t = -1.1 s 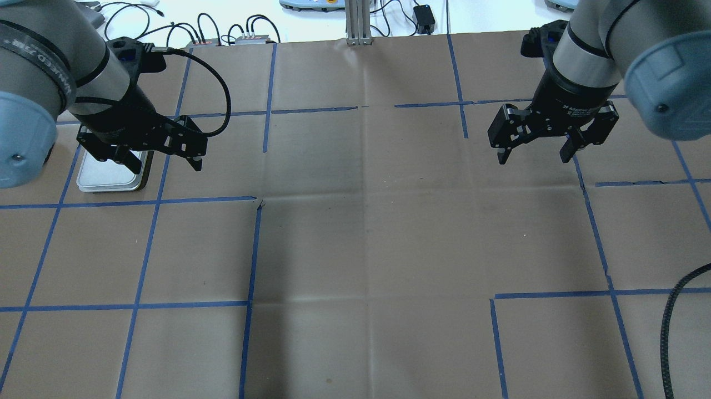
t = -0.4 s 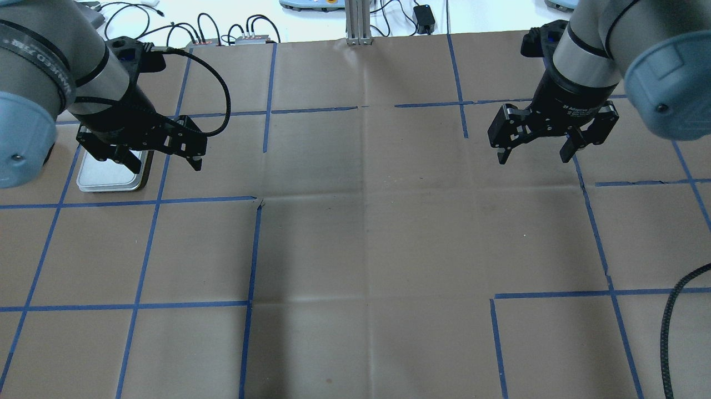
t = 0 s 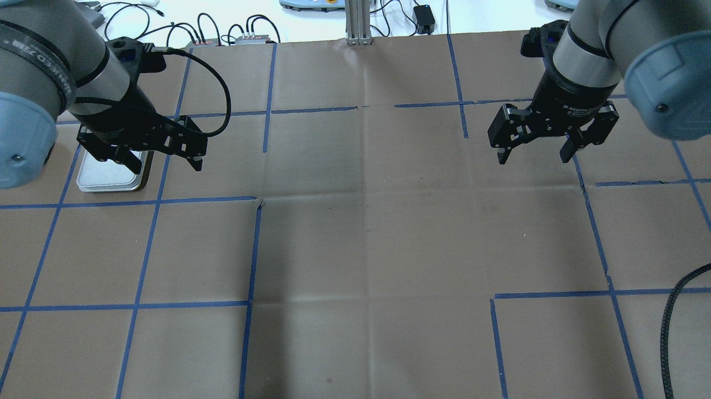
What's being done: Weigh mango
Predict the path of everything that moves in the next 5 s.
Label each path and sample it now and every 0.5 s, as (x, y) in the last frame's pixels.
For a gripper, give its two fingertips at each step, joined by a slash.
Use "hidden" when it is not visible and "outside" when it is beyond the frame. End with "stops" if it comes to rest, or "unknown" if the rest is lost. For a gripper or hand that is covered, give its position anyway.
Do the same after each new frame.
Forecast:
red and yellow mango: hidden hidden hidden (30, 149) (30, 149) (30, 149) (30, 149) (30, 149) (30, 149) (33, 145) (57, 144)
robot's left gripper: (142, 168)/(197, 165) (141, 168)/(196, 164) (140, 167)/(194, 164) (133, 165)/(187, 163) (78, 153)/(128, 152) (7, 139)/(51, 141) outside/(26, 137) outside/(31, 147) (15, 149)/(44, 148) (16, 152)/(37, 152) (52, 145)/(73, 144)

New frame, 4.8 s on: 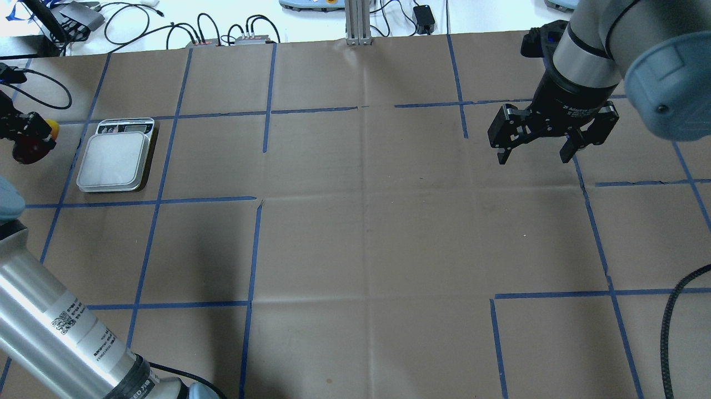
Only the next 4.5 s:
red and yellow mango: (36, 142) (79, 146) (91, 150) (97, 154) stops
robot's left gripper: (29, 146)/(50, 145) (76, 150)/(99, 149) (89, 155)/(112, 154) (90, 154)/(113, 153) (78, 147)/(112, 147) (64, 129)/(104, 128) (119, 138)/(170, 131) (158, 149)/(213, 145) stops

